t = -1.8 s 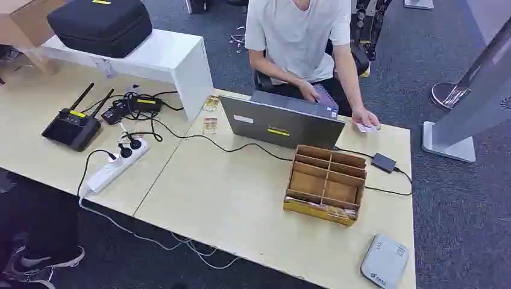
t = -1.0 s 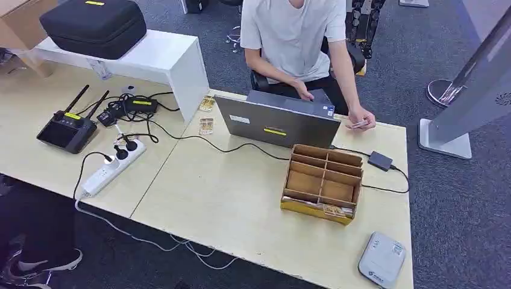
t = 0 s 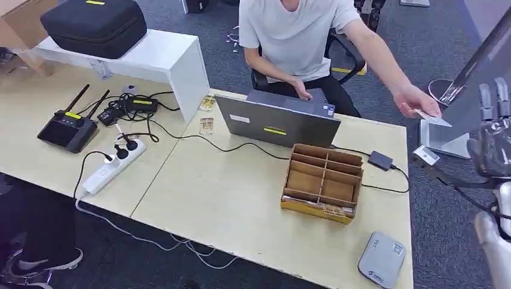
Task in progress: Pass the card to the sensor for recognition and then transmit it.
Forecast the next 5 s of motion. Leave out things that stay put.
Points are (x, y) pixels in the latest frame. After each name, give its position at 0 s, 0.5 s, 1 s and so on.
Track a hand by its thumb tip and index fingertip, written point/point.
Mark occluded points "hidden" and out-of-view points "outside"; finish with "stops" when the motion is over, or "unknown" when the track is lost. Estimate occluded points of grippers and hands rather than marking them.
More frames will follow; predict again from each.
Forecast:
white ID card: (433, 119) (428, 120) (424, 121) (421, 122) (424, 121) (430, 135) (455, 205) (459, 239) (439, 248) (393, 254) (383, 256)
robot hand: (469, 141)/(484, 85) (452, 138)/(462, 94) (435, 135)/(441, 103) (421, 132)/(424, 111) (420, 127)/(425, 117) (426, 141)/(431, 133) (455, 214)/(462, 207) (460, 250)/(469, 243) (442, 258)/(450, 252) (394, 258)/(396, 250) (380, 260)/(382, 252)
human hand on the left: (311, 96)/(307, 101) (311, 96)/(307, 101) (311, 96)/(307, 101) (311, 96)/(307, 101) (311, 96)/(307, 101) (308, 96)/(303, 100) (297, 95)/(291, 98) (291, 95)/(284, 97) stops
human hand on the right: (422, 112)/(438, 117) (421, 112)/(435, 118) (419, 113)/(431, 119) (410, 109)/(420, 116) (372, 88)/(378, 92) (340, 102)/(351, 107) (340, 110)/(356, 114) (334, 108)/(352, 110) (329, 102)/(347, 105) (343, 113)/(357, 117) (356, 114)/(367, 118)

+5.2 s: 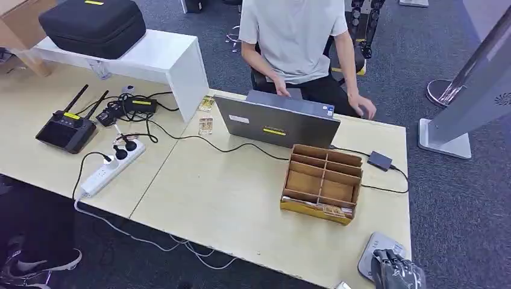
white ID card: (378, 257) (398, 223) (431, 117) (431, 114) (396, 123) (355, 129) stops
robot hand: (374, 260)/(376, 252) (394, 219)/(398, 210) (431, 120)/(434, 109) (429, 119)/(434, 108) (419, 134)/(433, 97) (399, 171)/(419, 122) (373, 218)/(391, 177) (357, 235)/(366, 193) (341, 251)/(341, 209) (331, 241)/(329, 200) (324, 236)/(324, 194)
human hand on the right: (361, 114)/(371, 118) (386, 114)/(386, 122) (434, 105)/(422, 128) (428, 110)/(425, 119) (401, 112)/(397, 118) (357, 115)/(358, 122) (353, 109)/(357, 117) (339, 102)/(349, 109) (325, 94)/(340, 101) (338, 111)/(354, 117) (347, 114)/(360, 119)

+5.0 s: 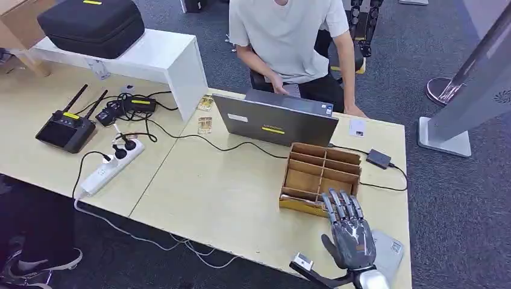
yellow printed card: (332, 210) (332, 210) (332, 210) (332, 210) (332, 210) (332, 210) (331, 208) (332, 202) (349, 167) (365, 132) (376, 109)
yellow-green printed card: (325, 208) (325, 208) (325, 208) (325, 208) (325, 208) (325, 208) (324, 208) (321, 205) (309, 189) (304, 183) (304, 183)
wooden desk organizer: (322, 184) (322, 184) (322, 184) (322, 184) (322, 184) (322, 184) (322, 184) (321, 184) (322, 175) stops
robot hand: (324, 236)/(324, 194) (321, 229)/(323, 187) (324, 224)/(327, 181) (330, 221)/(333, 177) (334, 221)/(336, 179) (335, 222)/(336, 184) (335, 215)/(335, 198) (336, 208)/(336, 200) (354, 173)/(355, 163) (371, 138)/(374, 126) (381, 126)/(388, 100)
human hand on the right: (347, 114)/(360, 119) (350, 115)/(359, 119) (353, 114)/(359, 119) (354, 114)/(359, 119) (354, 114)/(359, 119) (354, 114)/(359, 119) (353, 114)/(359, 119) (351, 114)/(360, 119) (354, 114)/(364, 118) (359, 109)/(371, 115) (369, 108)/(373, 117)

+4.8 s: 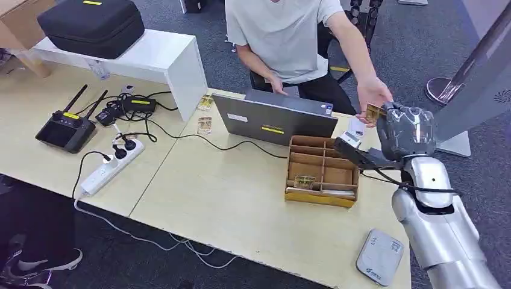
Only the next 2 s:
yellow printed card: (376, 115) (376, 101) (377, 133) stops
robot hand: (380, 121)/(384, 108) (383, 134)/(394, 89) (390, 144)/(403, 92) outside outside
human hand on the right: (361, 116)/(373, 122) (381, 97)/(372, 109) (369, 119)/(376, 129) (359, 119)/(374, 131) (350, 119)/(373, 133)

